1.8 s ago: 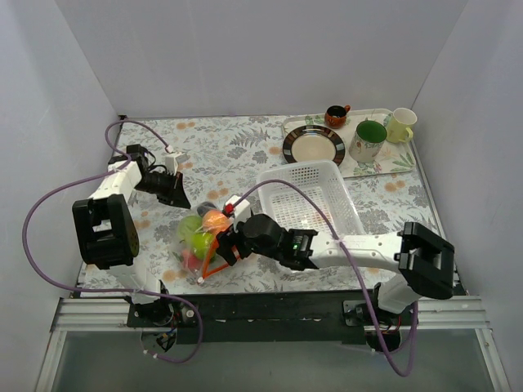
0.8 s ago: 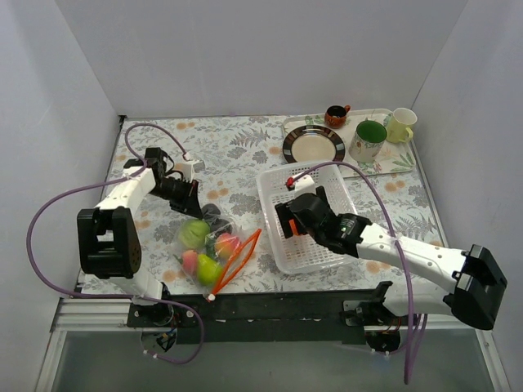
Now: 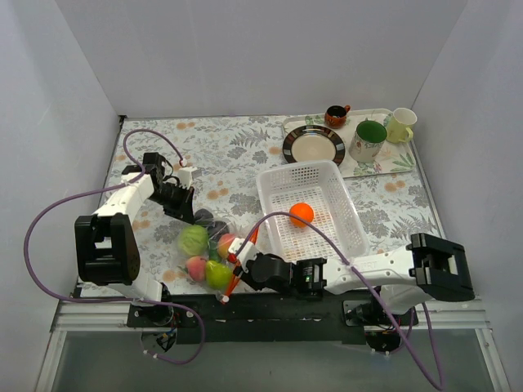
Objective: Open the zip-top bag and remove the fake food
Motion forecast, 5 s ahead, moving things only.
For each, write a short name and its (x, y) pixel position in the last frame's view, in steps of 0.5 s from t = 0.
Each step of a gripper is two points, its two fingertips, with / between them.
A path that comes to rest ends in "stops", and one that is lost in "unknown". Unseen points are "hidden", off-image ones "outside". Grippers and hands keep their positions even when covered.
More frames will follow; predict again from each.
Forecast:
clear zip-top bag with orange zipper: (212, 253) (209, 253) (208, 254) (208, 253) (213, 255) (214, 262) (212, 261) (207, 256) (201, 254) (199, 254) (198, 252)
fake orange: (301, 214) (302, 218) (302, 221) (303, 220) hidden (310, 212) (313, 217) (308, 220) (311, 216) stops
yellow-orange fake peach: (230, 246) (226, 249) hidden (243, 244) (284, 221) hidden (329, 246) (321, 249) stops
green fake pear: (217, 274) (209, 275) (212, 278) (217, 276) (219, 278) (227, 283) (224, 282) (214, 279) (204, 278) hidden hidden
green fake chili pepper: (214, 252) (209, 252) hidden hidden (215, 257) (218, 262) (217, 262) (211, 258) (205, 253) stops
pink-red fake peach: (197, 268) (192, 267) (193, 269) (196, 270) (198, 272) (202, 280) (201, 277) (193, 270) (185, 267) stops
green fake cabbage: (193, 239) (191, 239) (192, 240) (193, 240) (194, 243) (195, 252) (194, 249) (191, 242) (187, 239) (185, 241) (182, 243)
robot's left gripper: (194, 222)/(195, 222) (194, 223)/(195, 223) (198, 224)/(199, 225) (187, 206)/(188, 206) (186, 198)/(190, 199) (184, 234)/(193, 236) (192, 229)/(193, 229) (197, 225)/(197, 225) (193, 224)/(194, 224) (191, 226)/(192, 226) (188, 208)/(189, 209)
robot's right gripper: (240, 273)/(246, 262) (222, 266)/(237, 241) (219, 264)/(233, 242) (227, 263)/(242, 240) (281, 216)/(306, 206) (259, 254)/(279, 231) (244, 284)/(256, 260) (224, 288)/(236, 262) (207, 284)/(220, 260) (192, 291)/(204, 266) (210, 267)/(224, 250)

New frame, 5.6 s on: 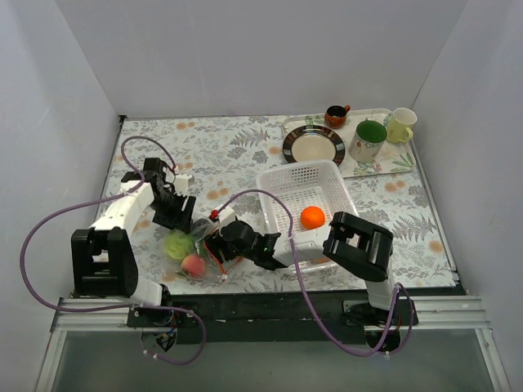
clear zip-top bag with orange zipper: (196, 249) (200, 234) (209, 232) (212, 234) (213, 232) (214, 234) (213, 236) (210, 235) stops
yellow-orange fake peach: (322, 249) hidden hidden hidden hidden (332, 245) (333, 243) (333, 243) hidden (330, 247) hidden
green fake pear: hidden (226, 236) (238, 230) (246, 217) hidden hidden (298, 230) (295, 227) (293, 222) stops
green fake chili pepper: (201, 247) hidden (212, 229) (214, 228) (214, 225) (215, 227) (214, 230) (213, 229) hidden hidden (216, 234)
pink-red fake peach: (193, 265) (197, 247) (210, 245) (215, 249) (209, 244) (204, 244) (206, 248) (204, 248) (198, 248) stops
green fake cabbage: (179, 246) (184, 228) (191, 230) (191, 233) (191, 225) (192, 223) (193, 227) (191, 227) stops
dark purple fake plum: hidden (208, 216) (214, 216) (215, 218) (218, 214) (220, 214) (221, 217) (221, 216) hidden hidden hidden
small black fake fruit: (201, 227) (200, 209) (201, 208) (199, 211) (204, 205) stops
robot's left gripper: (174, 229)/(189, 232) (185, 207)/(186, 207) (191, 205)/(192, 205) (192, 212)/(193, 213) (192, 191)/(193, 191) (201, 204)/(202, 205) (198, 210)/(199, 210) stops
robot's right gripper: (209, 252)/(225, 239) (220, 258)/(235, 243) (235, 235)/(253, 221) (237, 235)/(254, 221) (288, 199)/(311, 190) (284, 215)/(310, 201) (247, 251)/(260, 235) (226, 254)/(242, 231) (210, 247)/(225, 225) (219, 246)/(229, 235) (220, 245)/(235, 230)

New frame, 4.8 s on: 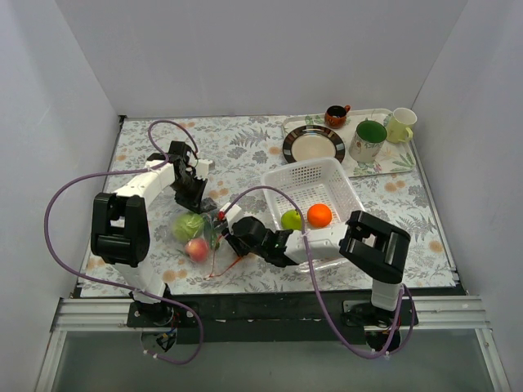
clear zip-top bag with orange zipper: (207, 236) (207, 237) (204, 239) (207, 239) (210, 229) (214, 231) (215, 231) (216, 231) (223, 228) (228, 230) (229, 233)
green fake chili pepper: (214, 234) (216, 234) hidden (220, 234) (253, 225) hidden (320, 232) stops
pink-red fake peach: (197, 250) (197, 252) (195, 254) (200, 254) (203, 243) (204, 244) (204, 244) (206, 244) (214, 244) stops
green fake cabbage: (188, 228) (188, 230) (186, 232) (189, 233) (189, 223) (193, 222) (194, 223) (196, 222) (205, 221) (214, 220) (219, 220)
small black fake fruit: (208, 206) (207, 208) (207, 210) (207, 209) (203, 199) (211, 201) (213, 206) (215, 206) (220, 198) (229, 204) (236, 206)
robot's left gripper: (198, 213)/(200, 213) (198, 213)/(199, 214) (199, 218)/(200, 219) (197, 217)/(198, 217) (195, 201)/(196, 202) (203, 200)/(207, 200) (179, 194)/(197, 200) (171, 216)/(181, 217) (184, 222)/(190, 223) (197, 222)/(198, 222) (204, 226)/(205, 227)
robot's right gripper: (229, 243)/(234, 237) (213, 250)/(228, 233) (211, 247)/(222, 236) (223, 246)/(230, 238) (262, 241)/(270, 234) (297, 229)/(325, 219) (261, 243)/(285, 223) (239, 255)/(257, 233) (232, 253)/(248, 233) (218, 257)/(234, 235) (206, 257)/(221, 234)

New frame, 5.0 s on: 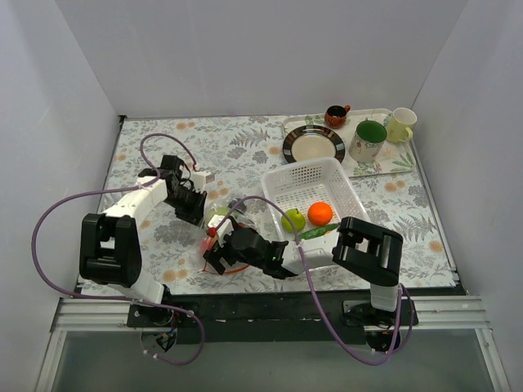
clear zip-top bag with orange zipper: (229, 234) (229, 230) (230, 226) (223, 224) (225, 213) (226, 219) (220, 224) (216, 224) stops
pink-red fake peach: (214, 245) (216, 247) (228, 246) (258, 250) hidden (307, 252) (309, 247) (311, 247) hidden hidden (308, 251)
green fake cabbage: (220, 220) (219, 218) (222, 218) (212, 217) (219, 217) (220, 226) (212, 224) (208, 221) stops
dark purple fake plum: hidden (240, 218) (249, 220) (239, 220) (243, 216) (243, 220) (239, 220) hidden hidden hidden (278, 214)
small black fake fruit: (237, 206) (225, 198) (238, 201) (229, 200) (225, 195) (229, 207) (230, 210) (230, 212) hidden (226, 209) (225, 211)
robot's left gripper: (204, 227)/(205, 227) (204, 235)/(205, 235) (198, 206)/(199, 207) (191, 208)/(192, 208) (204, 184)/(205, 184) (204, 208)/(205, 209) (188, 218)/(189, 218) (187, 220)/(188, 220) (187, 224)/(188, 224) stops
robot's right gripper: (206, 257)/(221, 234) (206, 256)/(220, 235) (221, 255)/(234, 237) (251, 260)/(266, 243) (299, 215)/(323, 209) (290, 221)/(318, 209) (245, 257)/(266, 235) (217, 254)/(236, 232) (214, 241)/(233, 222) (227, 245)/(242, 230) (279, 205)/(300, 197)

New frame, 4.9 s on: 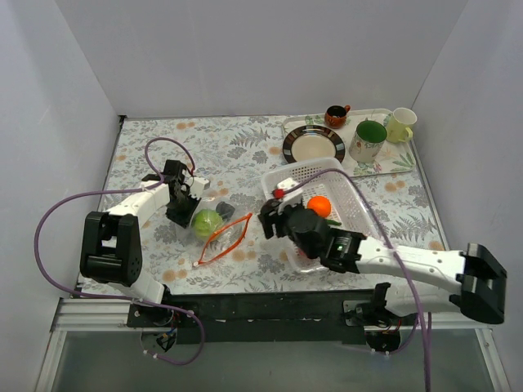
clear zip-top bag with orange zipper: (214, 228) (214, 228) (214, 228) (214, 228) (212, 227) (212, 227) (220, 234) (227, 235) (230, 228) (230, 231) (230, 234)
fake orange: (319, 207) hidden (319, 186) (319, 186) (318, 187) (317, 189) (318, 191) (317, 192) (316, 190) (316, 187) (312, 187)
green fake cabbage: (207, 224) (207, 224) (207, 224) (207, 223) (206, 223) (205, 224) (221, 233) (258, 234) hidden (316, 210) (317, 210)
dark purple fake plum: (270, 209) (312, 233) (318, 230) (317, 231) hidden hidden (316, 231) hidden (315, 234) (316, 237) (318, 239)
small black fake fruit: (225, 211) (225, 211) (225, 211) hidden hidden hidden hidden (221, 229) (225, 225) (239, 228) (240, 229)
robot's left gripper: (187, 227)/(188, 228) (187, 227)/(188, 228) (188, 227)/(189, 227) (189, 226)/(189, 227) (187, 227)/(188, 228) (184, 227)/(185, 228) (187, 233)/(188, 233) (188, 229)/(189, 230) (191, 215)/(192, 216) (193, 218)/(194, 219) (189, 223)/(190, 223)
robot's right gripper: (259, 214)/(279, 203) (296, 208)/(324, 199) (243, 252)/(256, 236) (210, 246)/(228, 224) (202, 238)/(219, 218) (200, 235)/(213, 220) (220, 245)/(230, 232) (257, 252)/(268, 238) (305, 208)/(335, 201) (265, 239)/(288, 219) (251, 264)/(265, 246)

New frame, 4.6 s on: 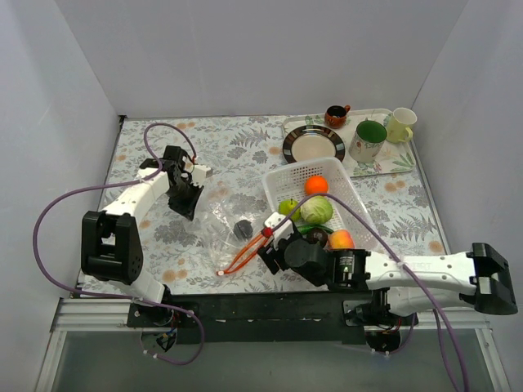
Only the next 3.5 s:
clear zip-top bag with orange zipper: (230, 233) (230, 234) (227, 231) (221, 223) (217, 216) (216, 215) (218, 214) (225, 206)
small black fake fruit: (243, 229) (238, 229) hidden hidden hidden hidden (257, 230) hidden
robot's left gripper: (192, 219)/(193, 219) (189, 224)/(190, 224) (187, 225)/(188, 225) (187, 230)/(188, 230) (186, 235)/(187, 236) (186, 237)/(187, 238) (185, 236)/(186, 237) (191, 215)/(192, 215)
robot's right gripper: (260, 251)/(277, 234) (246, 264)/(260, 245) (233, 247)/(251, 227) (220, 237)/(239, 219) (214, 225)/(230, 212) (214, 223)/(224, 214) (235, 239)/(245, 229) (290, 214)/(304, 207)

